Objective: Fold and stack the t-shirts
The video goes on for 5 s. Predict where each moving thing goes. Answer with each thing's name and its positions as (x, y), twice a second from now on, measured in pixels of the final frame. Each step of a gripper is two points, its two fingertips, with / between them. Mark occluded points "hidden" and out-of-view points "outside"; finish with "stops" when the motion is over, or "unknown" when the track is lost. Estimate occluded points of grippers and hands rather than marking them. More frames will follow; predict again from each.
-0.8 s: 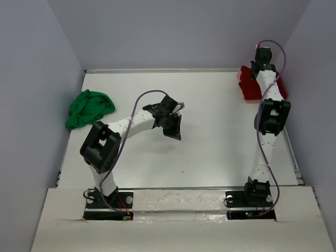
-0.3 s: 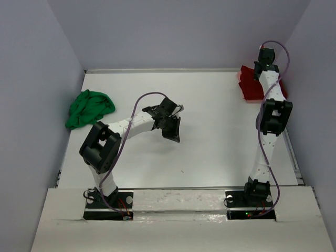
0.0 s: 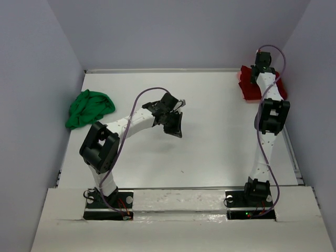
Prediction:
folded red t-shirt: (262, 85) (253, 86) (244, 87) (245, 87) (246, 88) (252, 89) (255, 90) stops
folded pink t-shirt: (260, 87) (252, 88) (244, 89) (245, 89) (245, 89) (250, 90) stops
robot's left gripper: (182, 136)/(182, 136) (183, 131)/(183, 131) (183, 129)/(183, 129) (182, 130)/(182, 130) (181, 131)/(181, 131) (180, 131)/(180, 131) (181, 131)/(181, 131) (182, 132)/(182, 132) stops
robot's right gripper: (258, 82)/(258, 82) (249, 90)/(249, 90) (232, 91)/(232, 91) (234, 91)/(234, 91) (237, 93)/(237, 93) (246, 94)/(246, 94) (245, 94)/(245, 94) (235, 84)/(247, 84) (249, 65)/(249, 65) (241, 71)/(241, 71) (239, 74)/(239, 74)

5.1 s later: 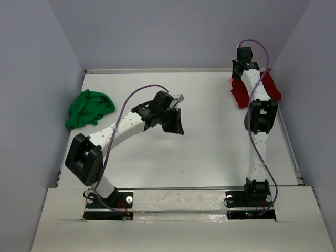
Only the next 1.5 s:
robot's left gripper: (184, 133)/(184, 133) (184, 134)/(184, 134) (183, 134)/(183, 134) (175, 121)/(176, 121)
robot's right gripper: (238, 77)/(238, 77) (231, 82)/(231, 82) (227, 76)/(236, 76) (228, 58)/(244, 59)

